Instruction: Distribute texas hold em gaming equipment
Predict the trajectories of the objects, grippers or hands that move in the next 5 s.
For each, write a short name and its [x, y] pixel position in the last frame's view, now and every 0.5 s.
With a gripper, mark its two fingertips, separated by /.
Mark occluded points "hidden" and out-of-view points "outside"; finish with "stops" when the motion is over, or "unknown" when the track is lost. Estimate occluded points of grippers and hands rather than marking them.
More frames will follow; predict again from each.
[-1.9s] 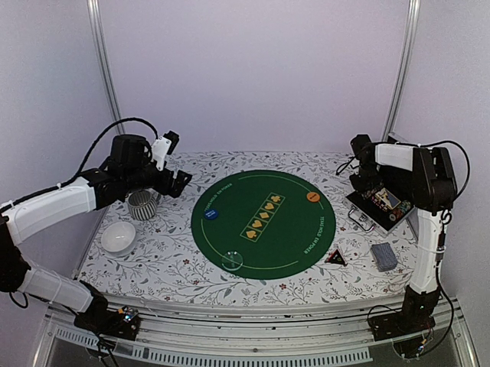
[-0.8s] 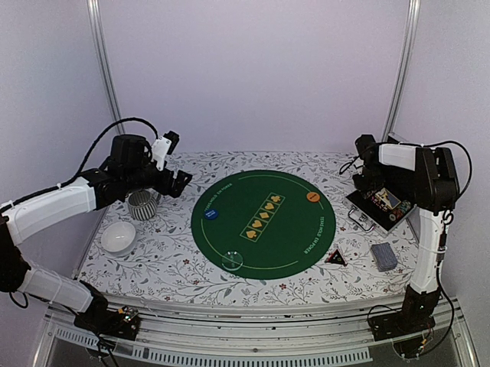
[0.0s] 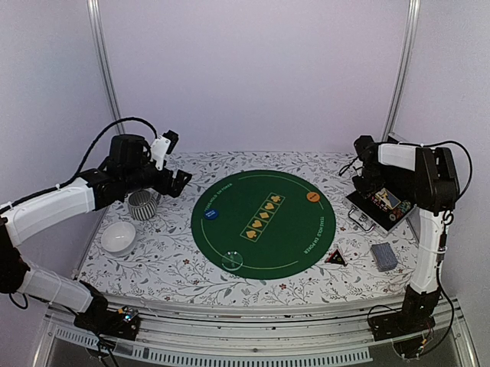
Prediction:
first stack of poker chips: [367, 193] [367, 193] [367, 193] [367, 193] [367, 191] [365, 182] [332, 179] [253, 202] [244, 215] stops
robot's left gripper: [165, 163]/[190, 177] [166, 164]/[191, 177] [166, 164]/[191, 177] [166, 164]/[191, 177] [166, 163]/[191, 177] [166, 164]/[190, 179] [178, 168]/[196, 186] [232, 184]/[245, 227] [239, 192]/[251, 222] [241, 198]/[249, 216] [237, 204]/[245, 222]
robot's right gripper: [363, 194]/[369, 191] [361, 194]/[373, 189] [358, 193]/[367, 189] [360, 194]/[367, 191] [363, 195]/[367, 193] [364, 181]/[368, 180] [334, 152]/[339, 152] [246, 199]/[249, 198] [238, 212]/[241, 211] [237, 208]/[239, 208] [234, 212]/[237, 212]

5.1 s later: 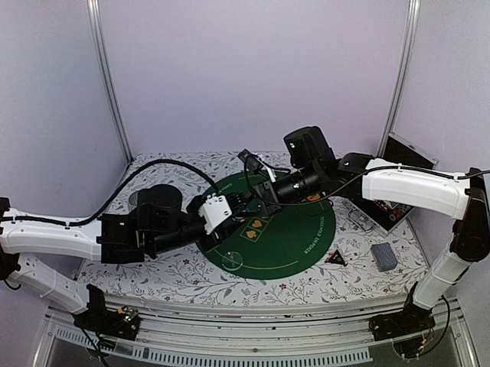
robot's left gripper: [237, 205]/[245, 222] [235, 200]/[246, 223] [235, 194]/[246, 214] [236, 195]/[245, 216] [238, 198]/[245, 212] [237, 201]/[244, 215] [208, 212]/[217, 218] [204, 226]/[213, 230] [205, 224]/[214, 228] [201, 223]/[217, 231] [201, 211]/[220, 220]
robot's right gripper: [234, 212]/[237, 212] [237, 208]/[239, 208] [235, 206]/[238, 206] [234, 205]/[236, 206] [234, 205]/[236, 206] [232, 202]/[239, 203] [257, 186]/[270, 188] [264, 186]/[279, 186] [265, 187]/[279, 187] [267, 182]/[282, 181] [270, 179]/[284, 178]

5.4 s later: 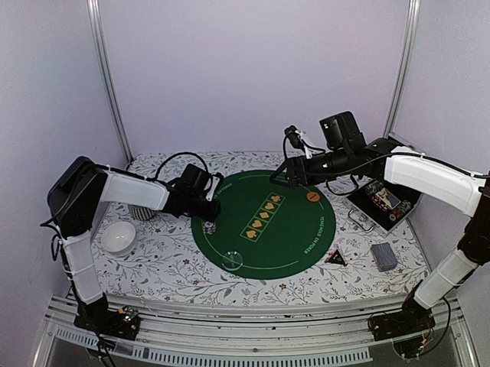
robot's left gripper: [212, 208]/[218, 211] [212, 217]/[215, 219] [211, 215]/[215, 218] [203, 172]/[221, 180] [193, 162]/[214, 172] [188, 164]/[208, 173] stops
robot's right gripper: [271, 180]/[286, 179] [274, 179]/[289, 178] [290, 169]/[306, 168] [363, 174]/[380, 176] [368, 186]/[385, 183] [365, 185]/[377, 182] [366, 185]/[377, 181] [366, 185]/[377, 181] [365, 186]/[378, 181] [366, 187]/[379, 182] [364, 191]/[379, 186]

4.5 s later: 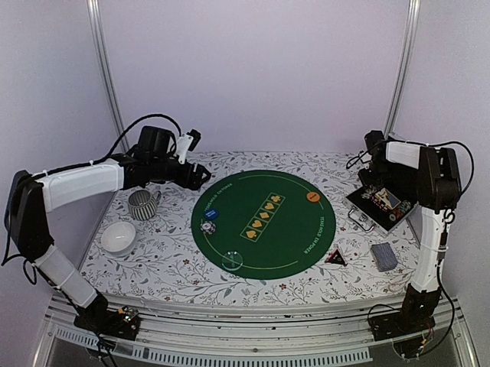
robot's right gripper: [366, 187]/[379, 182] [364, 191]/[379, 186] [364, 198]/[381, 188] [365, 192]/[381, 181] [364, 183]/[378, 178] [363, 192]/[376, 191] [365, 196]/[376, 196] [367, 196]/[374, 196] [373, 192]/[375, 192] [378, 192]/[379, 192] [370, 181]/[371, 181]

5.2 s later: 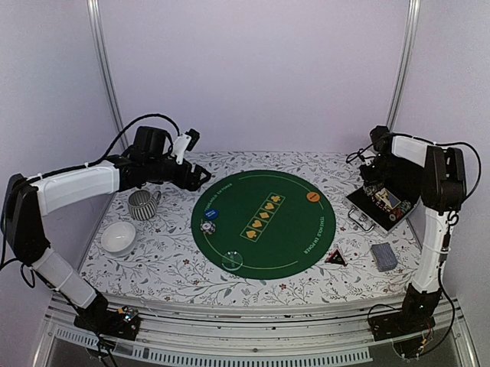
robot's right gripper: [367, 185]/[367, 185] [367, 190]/[368, 190] [367, 189]/[372, 188] [370, 189]/[381, 184] [368, 188]/[381, 182] [370, 188]/[377, 184] stops

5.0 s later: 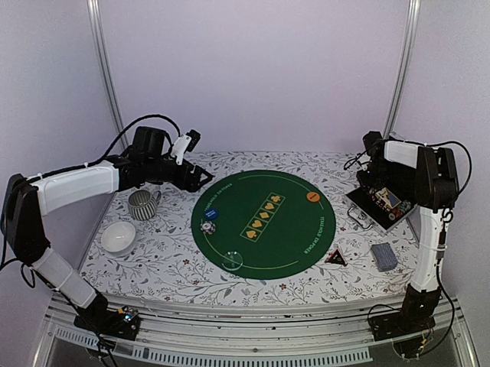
second stack of poker chips: [370, 190] [370, 190] [370, 190] hidden hidden hidden [299, 156] [258, 179] [254, 185] [272, 190] [296, 216]
robot's left gripper: [193, 168]/[211, 178] [193, 168]/[211, 178] [194, 168]/[212, 178] [194, 168]/[212, 178] [194, 168]/[212, 178] [195, 165]/[211, 177] [230, 167]/[241, 206] [240, 171]/[253, 206] [245, 175]/[255, 201] [239, 169]/[254, 208] [204, 159]/[224, 186]
robot's right gripper: [363, 189]/[375, 185] [362, 189]/[376, 184] [363, 188]/[375, 184] [365, 193]/[374, 190] [367, 193]/[373, 191] [368, 160]/[374, 159] [290, 159]/[294, 159] [251, 187]/[253, 187] [246, 192]/[247, 192] [264, 195]/[267, 195] [294, 220]/[298, 222]

